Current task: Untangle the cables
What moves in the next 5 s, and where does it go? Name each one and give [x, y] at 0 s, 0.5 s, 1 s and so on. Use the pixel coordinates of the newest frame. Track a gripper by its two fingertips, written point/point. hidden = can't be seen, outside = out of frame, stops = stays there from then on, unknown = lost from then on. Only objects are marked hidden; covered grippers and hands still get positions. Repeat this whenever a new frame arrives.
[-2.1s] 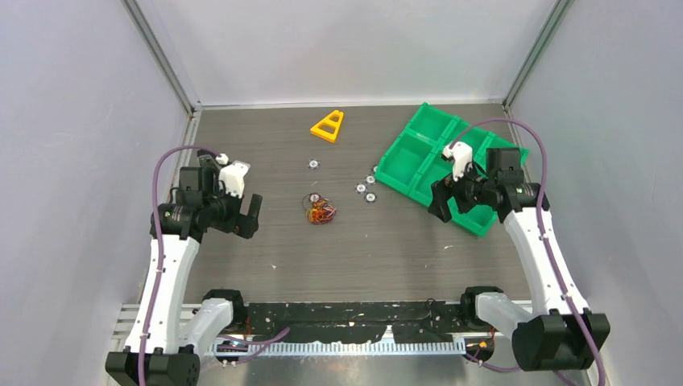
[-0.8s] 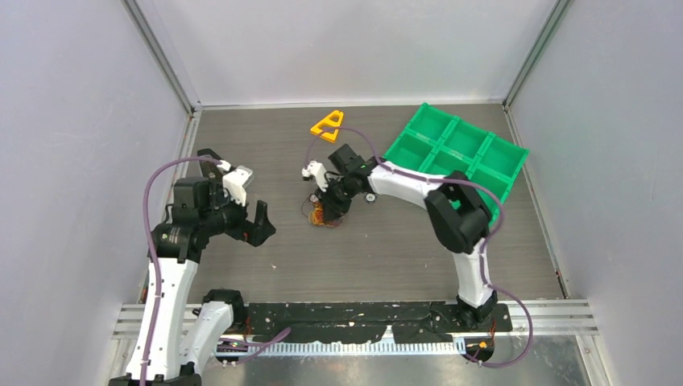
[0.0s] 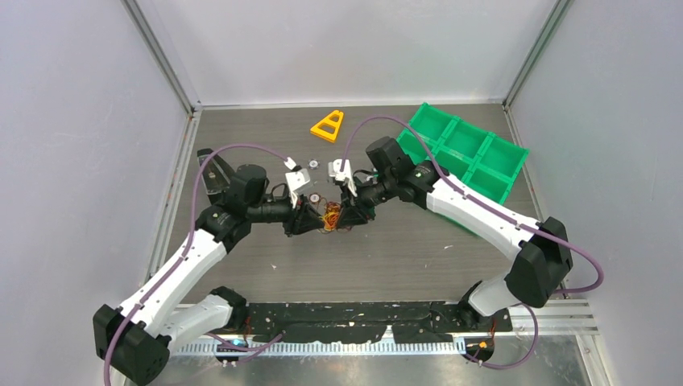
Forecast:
white cable: [336, 214] [363, 204] [370, 206] [345, 211] [344, 207] [343, 202] [359, 190] [391, 171] [440, 152] [427, 159] [369, 188]
black cable: [334, 214] [362, 205] [369, 207] [344, 212] [339, 207] [335, 202] [338, 195] [360, 181] [401, 171] [399, 185] [352, 207]
blue cable: [334, 214] [362, 205] [369, 207] [344, 212] [339, 207] [335, 202] [337, 194] [345, 188] [376, 180] [397, 177] [352, 209]
yellow cable: [330, 218] [340, 211] [351, 212] [336, 219] [329, 215] [321, 212] [315, 204] [311, 207] [317, 208] [319, 216] [317, 231]
orange cable: [333, 215] [360, 205] [366, 208] [342, 212] [338, 208] [334, 205] [334, 200] [353, 191] [405, 178] [411, 189] [366, 215]
brown cable: [328, 212] [349, 208] [322, 211] [305, 235] [300, 232] [296, 229] [283, 235] [252, 253] [220, 264] [239, 256] [286, 255]
robot's left gripper: [323, 219]/[325, 224] [304, 211]/[304, 212] [294, 215]/[301, 231] [330, 208]/[338, 227] [329, 215]/[329, 216] [327, 214]/[327, 215] [298, 218]/[299, 219] [264, 228]/[264, 229] [229, 244]/[230, 245] [236, 238]/[236, 239] [292, 188]/[304, 221]
robot's right gripper: [337, 225]/[337, 221] [367, 210]/[367, 206] [372, 215]/[372, 212] [346, 222]/[346, 216] [356, 220]/[357, 197] [346, 205]/[346, 200] [379, 180]/[379, 179] [404, 170]/[405, 169] [468, 137]/[469, 136] [446, 141]/[447, 140] [370, 182]/[371, 180]

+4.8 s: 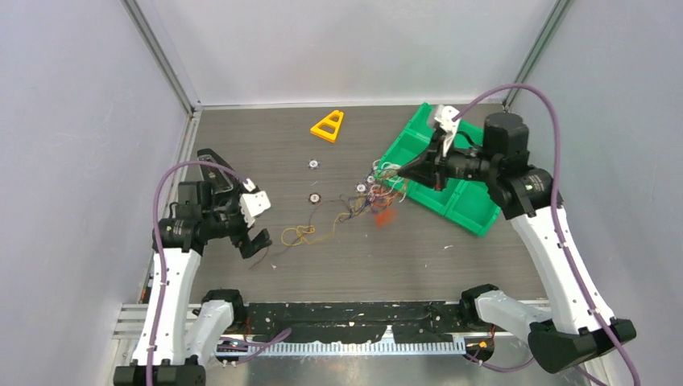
white cable: [386, 179] [346, 199] [368, 164] [402, 167] [379, 183] [361, 183] [377, 187] [423, 207] [425, 215] [382, 244] [358, 258]
black cable: [364, 199] [338, 216] [341, 201] [358, 205] [363, 220] [342, 219] [297, 213] [267, 233] [259, 245] [269, 248] [275, 247]
blue cable: [363, 199] [338, 222] [323, 202] [310, 213] [388, 217] [359, 220] [303, 213] [284, 230] [281, 240] stops
yellow cable: [317, 228] [317, 235] [314, 227] [323, 229] [334, 235] [333, 237] [322, 229] stops
orange cable: [383, 205] [343, 229] [358, 192] [384, 191] [391, 209] [356, 208] [326, 203] [326, 218] [326, 230] [320, 251] [317, 260]
brown cable: [281, 243] [292, 270] stops
robot's left gripper: [259, 211]/[273, 242] [331, 187]/[341, 215] [295, 216]/[296, 217] [238, 242]/[239, 243] [265, 205]/[276, 237] [340, 203]/[343, 214] [285, 197]/[285, 198] [242, 225]/[242, 226] [240, 245]/[241, 245] [256, 212]/[267, 239] [299, 233]/[297, 267]
robot's right gripper: [399, 170]/[400, 169] [352, 187]/[352, 186] [385, 153]/[386, 152] [421, 155]/[422, 154] [389, 181]/[389, 179] [359, 182]/[359, 181] [406, 183]/[407, 182] [445, 203]/[446, 202] [445, 213]/[445, 212] [382, 230]/[391, 209] [378, 235]/[387, 218]

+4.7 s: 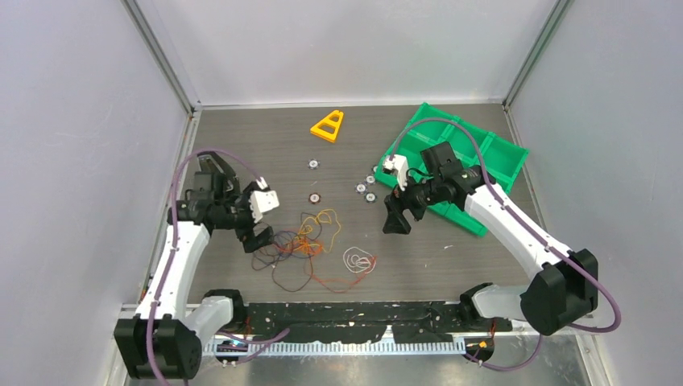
white cable: [359, 260] [357, 257] [355, 253] [367, 228] [409, 154] [449, 140] [487, 144] [504, 154] [495, 164] stops
robot's left gripper: [265, 211]/[274, 242] [300, 236]/[298, 270] [309, 253]/[298, 286] [307, 261]/[306, 263] [285, 261]/[285, 262] [300, 208]/[304, 240] [287, 185]/[306, 211] [266, 192]/[288, 210] [258, 218]/[273, 232] [262, 242]/[270, 258] [278, 234]/[278, 235]
robot's right gripper: [384, 230]/[394, 210] [363, 249]/[370, 229] [354, 253]/[356, 246] [361, 216]/[361, 215] [415, 138]/[415, 138] [474, 109]/[476, 109] [516, 128]/[518, 127] [503, 147]/[522, 141] [397, 164]/[414, 147] [331, 219]/[341, 202] [328, 213]/[336, 194]

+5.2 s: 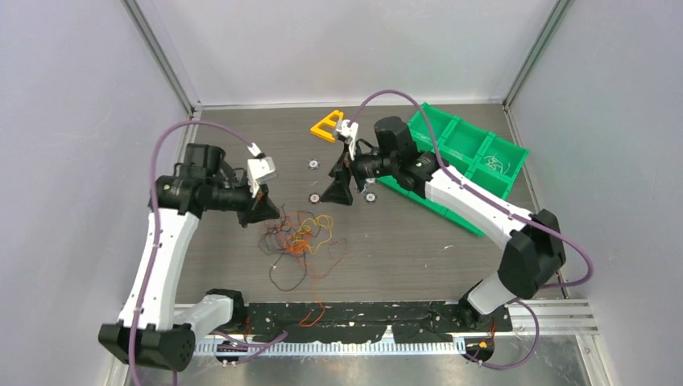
black cable: [283, 234] [293, 216] [294, 207] [293, 187] [297, 145] [336, 116] [353, 102] [361, 99] [379, 106] [420, 135] [469, 155]
blue cable: [290, 235] [300, 225] [301, 223] [302, 217] [302, 199] [315, 203] [319, 207] [318, 213] stops
orange cable: [309, 259] [313, 255] [313, 248] [313, 242] [309, 226] [310, 221] [310, 223] [308, 229] [307, 233] stops
robot's left gripper: [280, 214]/[281, 215] [286, 189]/[286, 190] [280, 166]/[285, 174] [278, 159]/[300, 185] [296, 195]/[304, 204] [283, 213]/[286, 217] [276, 210]/[284, 220] [345, 133]/[361, 162] [308, 202]/[316, 209] [300, 179]/[319, 200] [299, 178]/[319, 199]
robot's right gripper: [321, 199]/[328, 176] [295, 203]/[292, 168] [282, 184]/[282, 183] [275, 159]/[275, 158] [292, 56]/[293, 55] outside outside outside outside [452, 48]/[453, 47] [472, 108]/[473, 108]

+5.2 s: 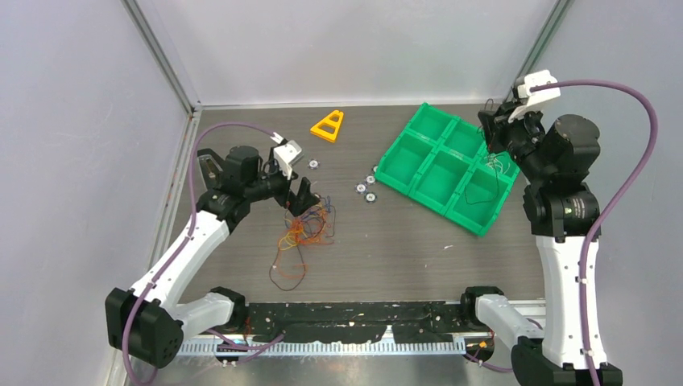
black cable: [486, 160] [480, 181] [475, 195] [478, 197] stops
blue cable: [319, 218] [319, 218] [319, 218] [319, 218] [319, 218] [319, 218] [319, 218] [319, 218] [320, 214] [323, 206] [325, 190]
orange cable: [306, 236] [306, 236] [306, 236] [306, 236] [306, 236] [306, 236] [306, 236] [306, 236] [306, 235] [308, 234] [323, 231]
robot's left gripper: [299, 177]/[319, 199] [295, 175]/[316, 198] [292, 176]/[314, 197] [290, 182]/[312, 202] [290, 185]/[312, 205] [288, 185]/[310, 204] [278, 191]/[299, 209] [298, 201]/[312, 208] [315, 200]/[322, 202] [324, 177]/[325, 178] [325, 149]/[325, 149]
robot's right gripper: [482, 111]/[483, 111] [492, 136]/[493, 135] [460, 185]/[466, 181] [466, 190]/[482, 178] [461, 200]/[468, 196] [480, 195]/[483, 193] [473, 183]/[497, 171] [392, 183]/[406, 168] [369, 181]/[382, 169] [364, 166]/[377, 150] [317, 167]/[322, 135]

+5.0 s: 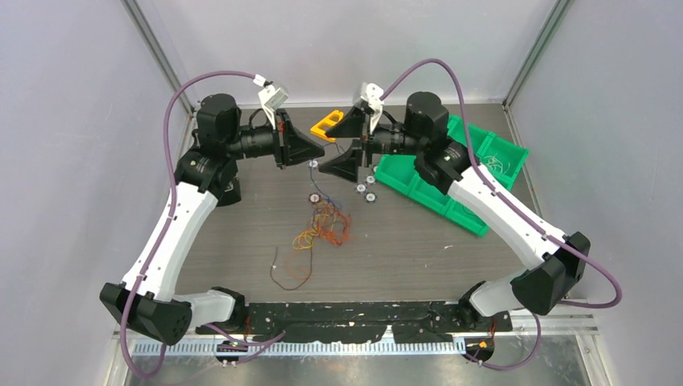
blue cable: [326, 192] [322, 176] [298, 157] [313, 175] [321, 193] [319, 173] [317, 144] [324, 129] [331, 111] [342, 96] [351, 86]
orange cable: [323, 231] [323, 231] [322, 230] [320, 230] [320, 230] [320, 230] [323, 226] [333, 217] [341, 205] [334, 204] [327, 209]
brown cable: [291, 268] [291, 268] [291, 268] [291, 268] [291, 268] [291, 268] [293, 267] [297, 263] [302, 258] [307, 250] [310, 244]
robot's left gripper: [325, 150]/[325, 150] [317, 118]/[317, 118] [271, 79]/[272, 79] [288, 152]/[289, 152] [298, 165]/[298, 165] [284, 86]/[284, 86] [256, 49]/[257, 50] [244, 142]/[245, 142] [277, 159]/[290, 157] [321, 139]/[336, 161] [338, 182]/[344, 187]
robot's right gripper: [320, 167]/[326, 134] [305, 173]/[307, 163] [309, 177]/[309, 176] [307, 100]/[307, 99] [318, 92]/[329, 65] [324, 193]/[333, 164] [300, 176]/[301, 174] [319, 107]/[319, 106] [317, 35]/[317, 34] [320, 27]/[320, 26] [327, 1]/outside

